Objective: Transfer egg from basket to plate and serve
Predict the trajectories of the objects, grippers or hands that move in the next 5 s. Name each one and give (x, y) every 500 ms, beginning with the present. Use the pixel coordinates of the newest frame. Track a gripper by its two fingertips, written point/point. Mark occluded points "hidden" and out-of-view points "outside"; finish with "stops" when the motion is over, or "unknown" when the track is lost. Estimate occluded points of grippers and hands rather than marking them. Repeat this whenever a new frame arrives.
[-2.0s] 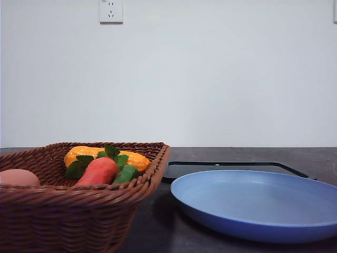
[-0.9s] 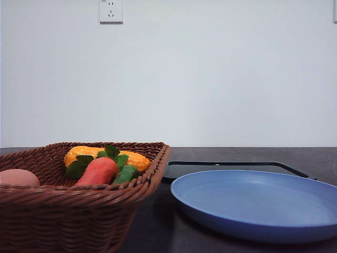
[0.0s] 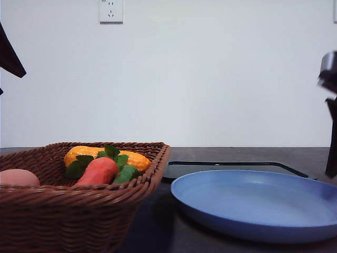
brown egg: (17, 183) (17, 183) (17, 183) (17, 183) (15, 184) hidden hidden (177, 34) (222, 65) (232, 100) (239, 121)
blue plate: (262, 206) (260, 206) (266, 186) (292, 143) (296, 138) (296, 138) (285, 136) (272, 134) (263, 133) (259, 131) (253, 136)
robot's left gripper: (9, 91)/(24, 77) (9, 91)/(24, 78) (6, 94)/(29, 74) (9, 100)/(33, 88) (14, 167)/(39, 170) (10, 206)/(25, 211) (28, 185)/(33, 186) (150, 64)/(155, 63) (230, 78)/(237, 76) (241, 123)/(250, 123) (229, 123)/(260, 120)
robot's right gripper: (325, 170)/outside (316, 200)/(318, 201) (321, 178)/(321, 178) outside outside outside outside outside (330, 120)/(330, 120) (327, 119)/(327, 119) (332, 128)/(332, 128)

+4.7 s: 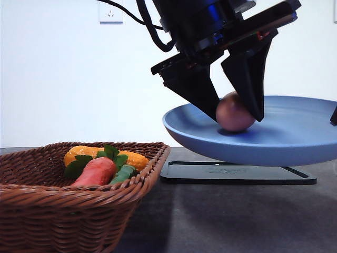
brown egg: (235, 112) (241, 127) (247, 142) (248, 157) (248, 161) (243, 161) (243, 161) (244, 161) (245, 161) (245, 161) (248, 161)
blue plate: (257, 131) (250, 139) (244, 148) (236, 159) (233, 163) stops
robot's left gripper: (233, 124)/(260, 121) (227, 92)/(257, 85) outside outside outside outside outside (43, 33)/(43, 33) (9, 49)/(9, 49) (9, 47)/(9, 47) outside
robot's right gripper: (326, 118)/(326, 118) (332, 144)/(332, 144) (303, 151)/(303, 151) (275, 158)/(275, 158) (268, 160)/(277, 167) (280, 133)/(288, 139) (277, 65)/(277, 65) (271, 2)/(271, 2) (281, 65)/(281, 65) (286, 87)/(286, 87) (285, 87)/(285, 87)

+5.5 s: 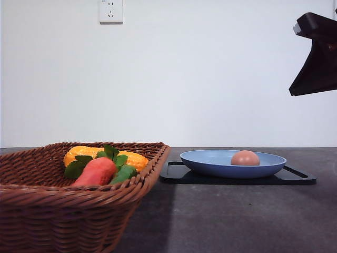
robot's right gripper: (285, 87)/(285, 87) (285, 87)/(285, 87) (285, 87)/(285, 87) (285, 87)/(285, 87) outside outside outside stops

